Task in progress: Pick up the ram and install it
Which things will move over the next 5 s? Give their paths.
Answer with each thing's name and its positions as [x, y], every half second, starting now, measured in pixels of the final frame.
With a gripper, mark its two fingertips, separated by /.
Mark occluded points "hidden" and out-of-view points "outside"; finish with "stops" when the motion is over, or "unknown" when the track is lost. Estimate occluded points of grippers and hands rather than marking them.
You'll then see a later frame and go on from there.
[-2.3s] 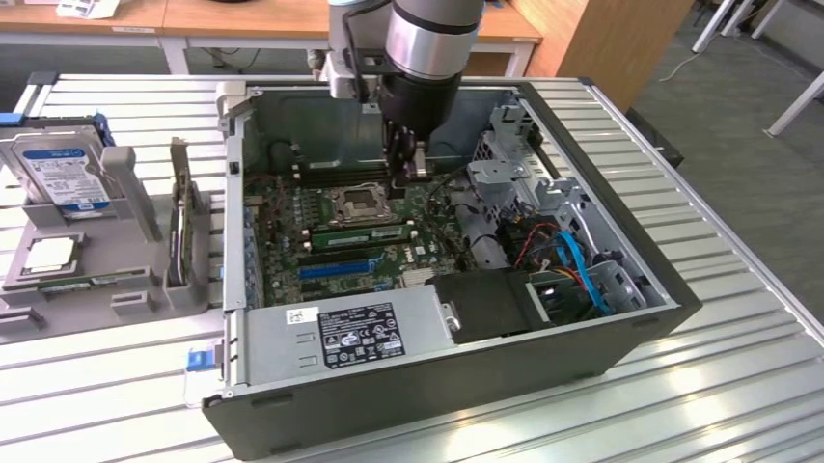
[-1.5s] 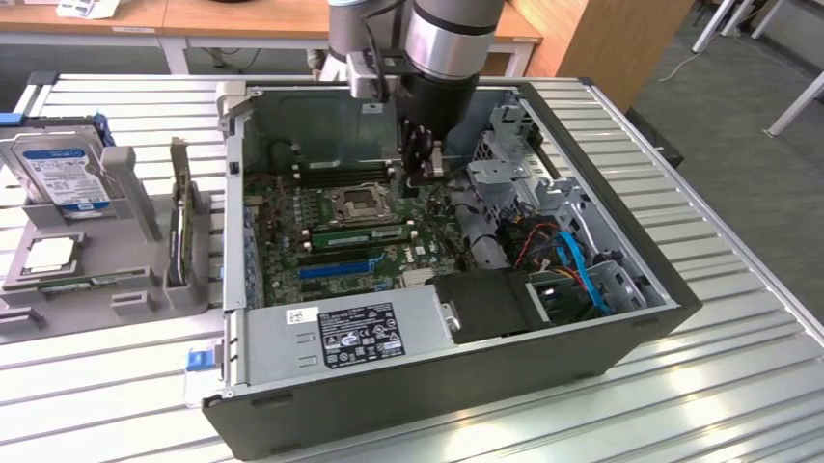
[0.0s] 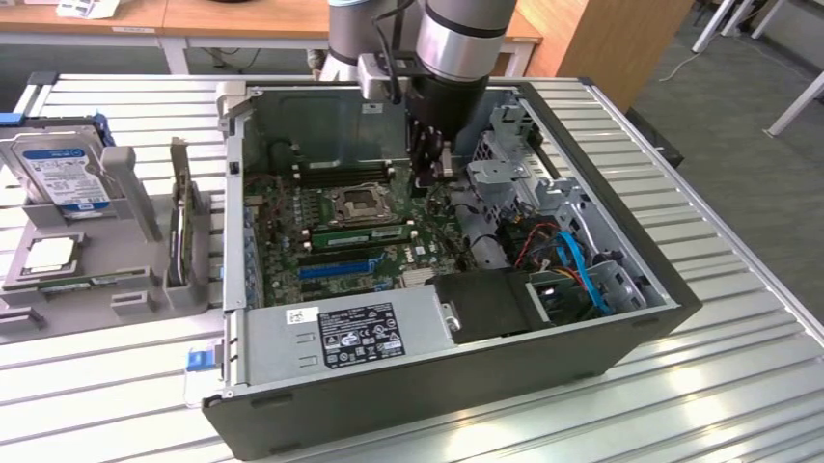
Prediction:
black robot gripper: [420, 197]/[418, 193] [418, 201]/[417, 198] [417, 206]/[415, 202] [416, 211]/[415, 207] [415, 214]/[414, 211] [415, 217]/[413, 214] stops

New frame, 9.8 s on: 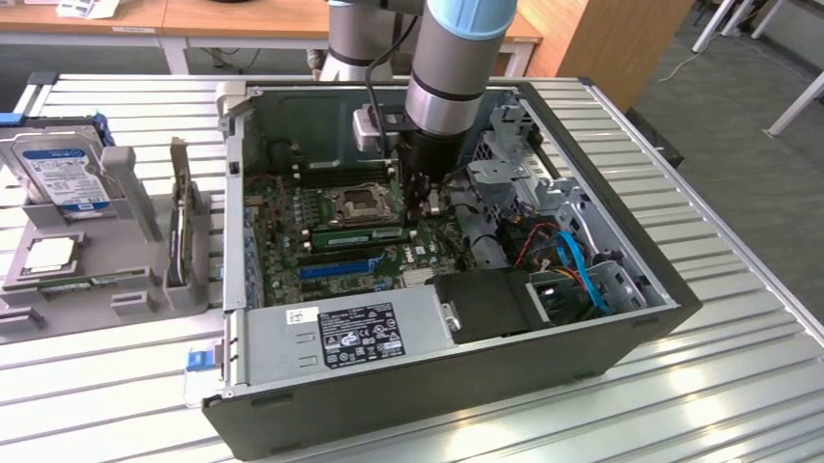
black robot gripper: [411, 228]/[409, 224] [411, 228]/[409, 224] [411, 228]/[409, 224] [411, 228]/[409, 224] [411, 229]/[409, 225] [412, 225]/[411, 221] [412, 221]/[411, 217] [406, 221]/[405, 217] [400, 220]/[399, 217] [394, 220]/[393, 216] [385, 221]/[383, 217]

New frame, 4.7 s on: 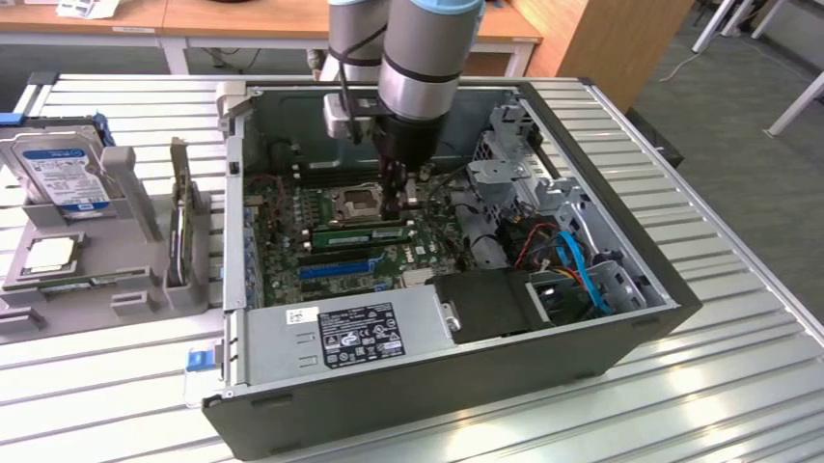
black robot gripper: [391, 220]/[390, 216] [380, 221]/[379, 217] [369, 222]/[368, 218] [357, 224]/[355, 220] [349, 225]/[348, 221] [345, 225]/[344, 221] [345, 226]/[344, 223] stops

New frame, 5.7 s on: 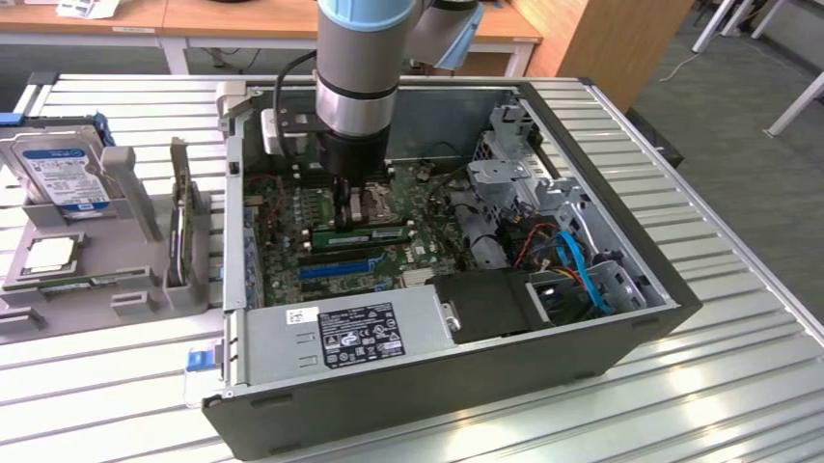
black robot gripper: [344, 233]/[342, 229] [344, 233]/[342, 229] [344, 234]/[342, 230] [344, 234]/[342, 230] [344, 235]/[342, 231] [344, 235]/[342, 231] [344, 233]/[342, 229] [344, 226]/[342, 222] [344, 218]/[343, 215] [345, 208]/[343, 204] [345, 199]/[344, 195]

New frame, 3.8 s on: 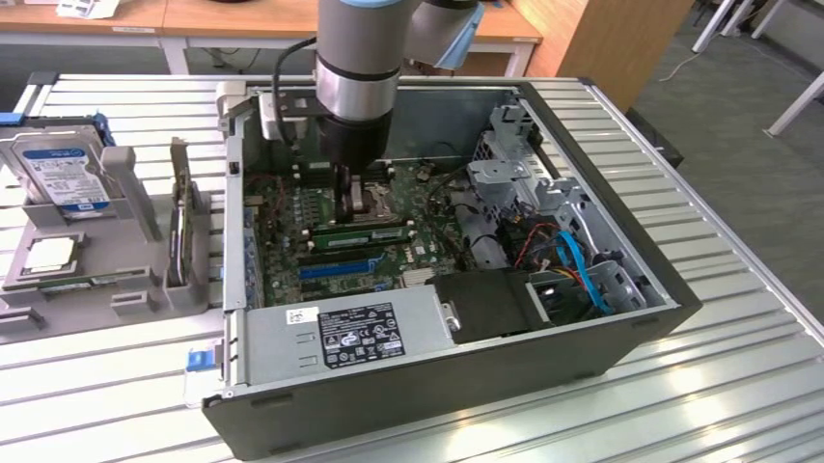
black robot gripper: [344, 223]/[342, 219] [344, 212]/[343, 208] [345, 202]/[344, 198] [346, 194]/[345, 190] [347, 185]/[345, 181] [347, 177]/[346, 173] [348, 172]/[347, 168] [349, 170]/[348, 166] [359, 170]/[358, 166] [372, 170]/[371, 166] [380, 170]/[379, 166]

